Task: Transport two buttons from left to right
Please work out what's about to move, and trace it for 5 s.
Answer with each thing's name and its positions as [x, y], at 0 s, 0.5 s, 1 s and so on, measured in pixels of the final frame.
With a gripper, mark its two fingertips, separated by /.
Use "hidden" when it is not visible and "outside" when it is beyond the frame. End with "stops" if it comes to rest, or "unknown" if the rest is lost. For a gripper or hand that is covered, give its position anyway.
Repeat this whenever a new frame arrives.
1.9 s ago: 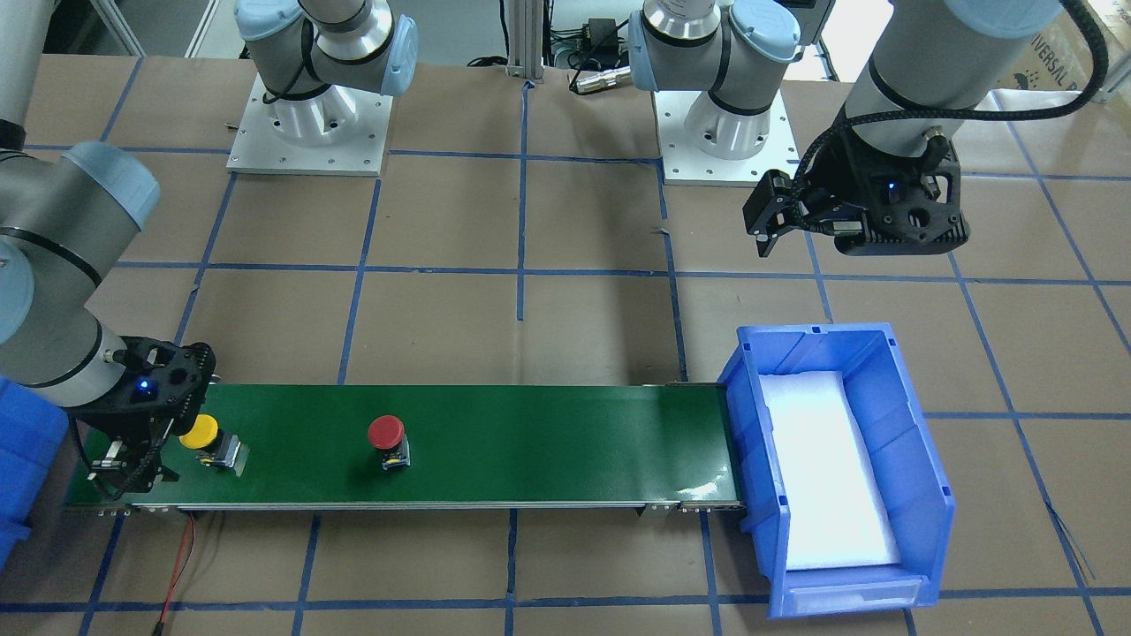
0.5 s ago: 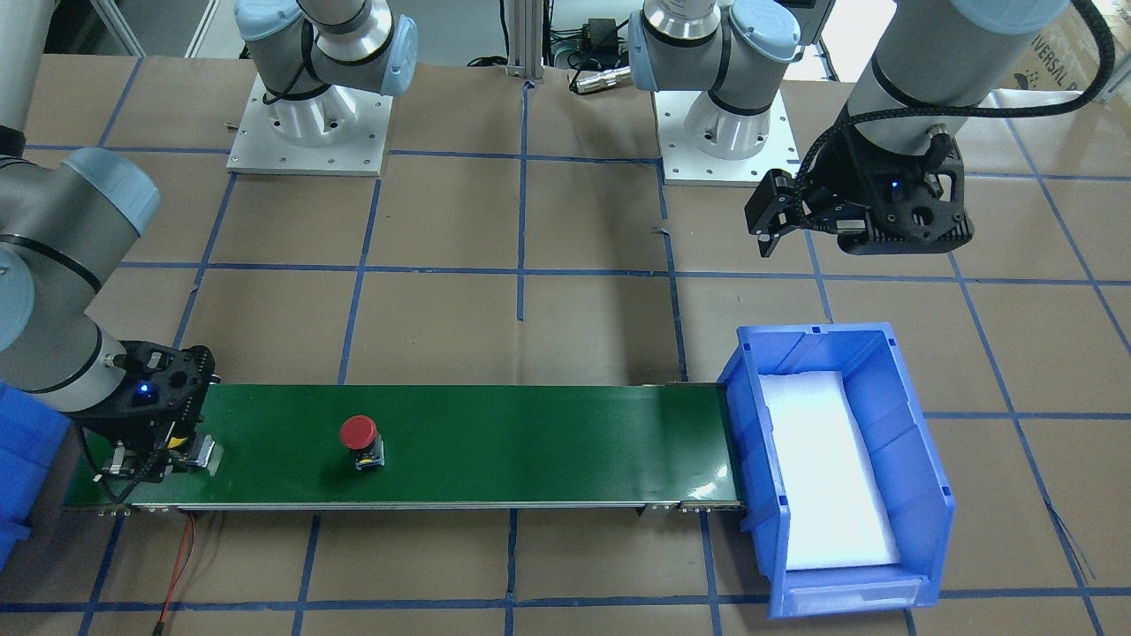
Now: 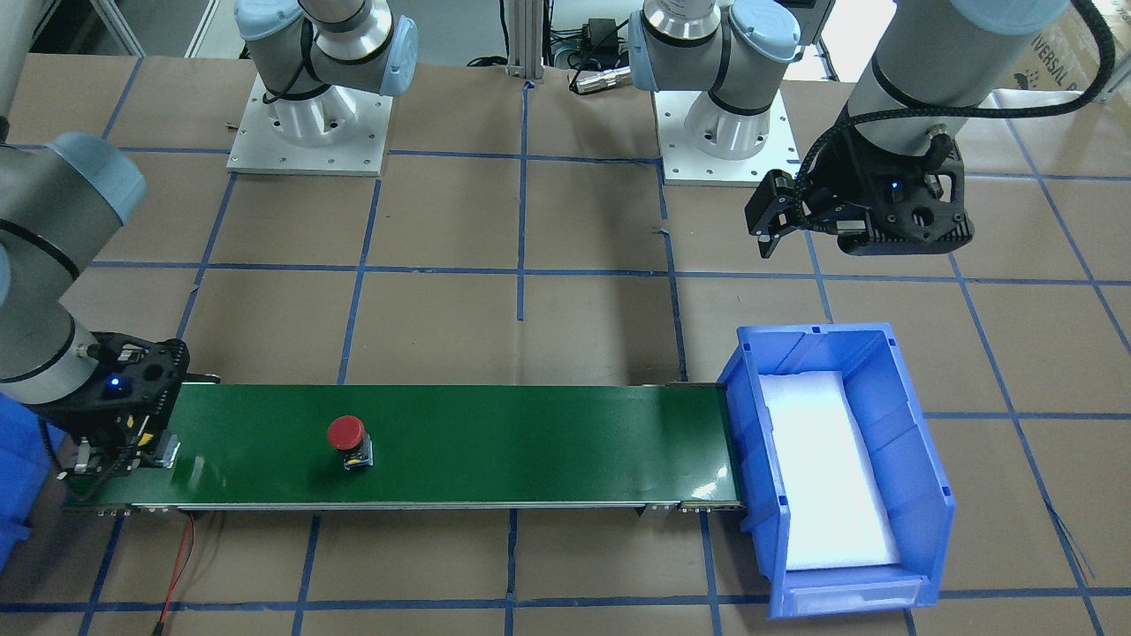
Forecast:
red push button: [350, 442] [340, 442] [330, 442] [320, 442] [310, 442] [300, 442] [289, 442] [278, 442] [269, 442] [257, 442] [246, 442]
robot's right gripper: [160, 430]/[148, 463] outside outside outside outside outside outside [15, 418]/outside [139, 426]/[123, 500] [162, 428]/[148, 500] [172, 422]/[157, 493]

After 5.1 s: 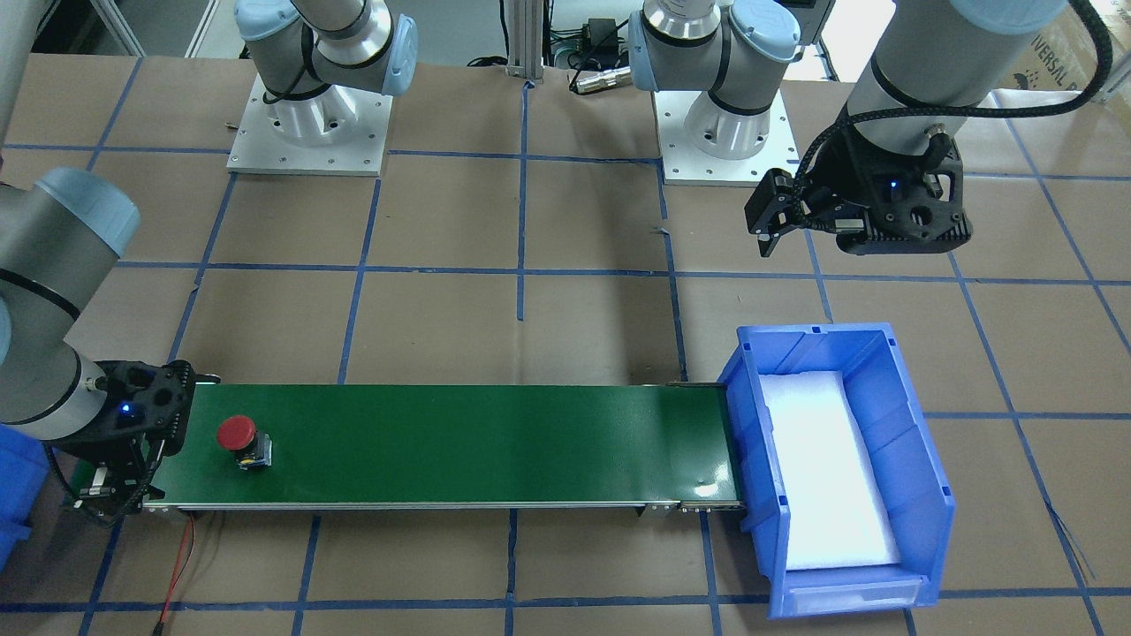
red push button: [244, 442] [233, 442] [221, 442] [212, 442] [203, 442] [191, 443] [179, 444] [168, 445] hidden hidden hidden
robot's right gripper: [173, 421]/[157, 493] [174, 418]/[153, 492] [175, 415]/[152, 489] [175, 414]/[154, 487] [176, 413]/[154, 487] [176, 413]/[154, 487] [176, 415]/[155, 487] [162, 436]/[152, 470] [120, 441]/[108, 475] outside outside

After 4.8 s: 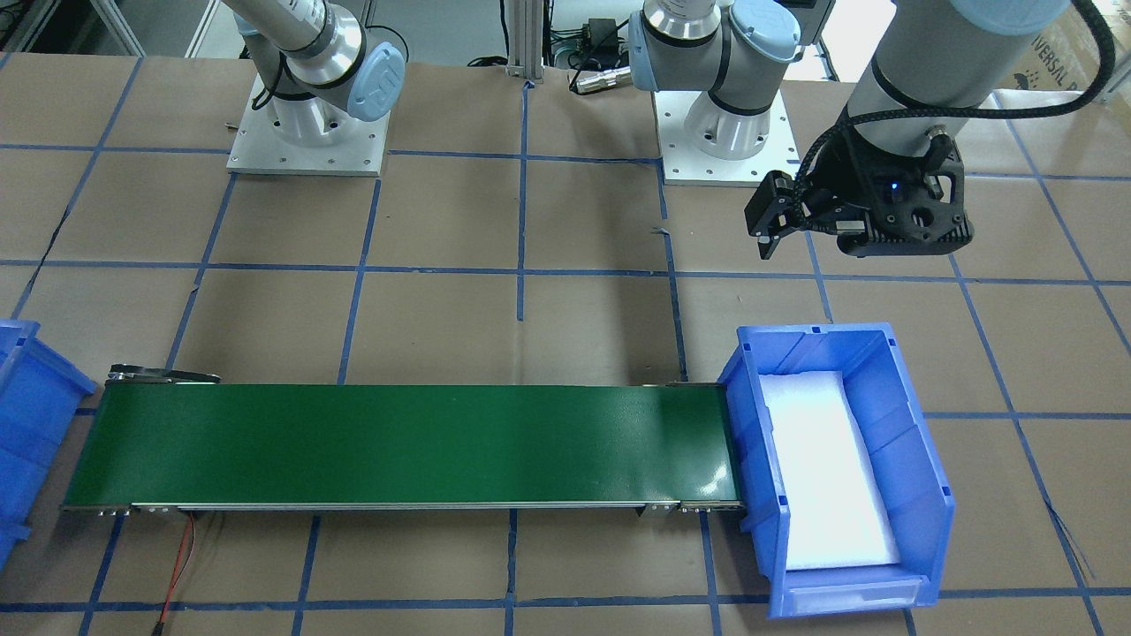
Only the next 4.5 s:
robot's right gripper: outside outside outside outside outside outside [119, 328]/[17, 388] [286, 314]/[184, 338] [338, 296]/[242, 298] [339, 273]/[244, 273]

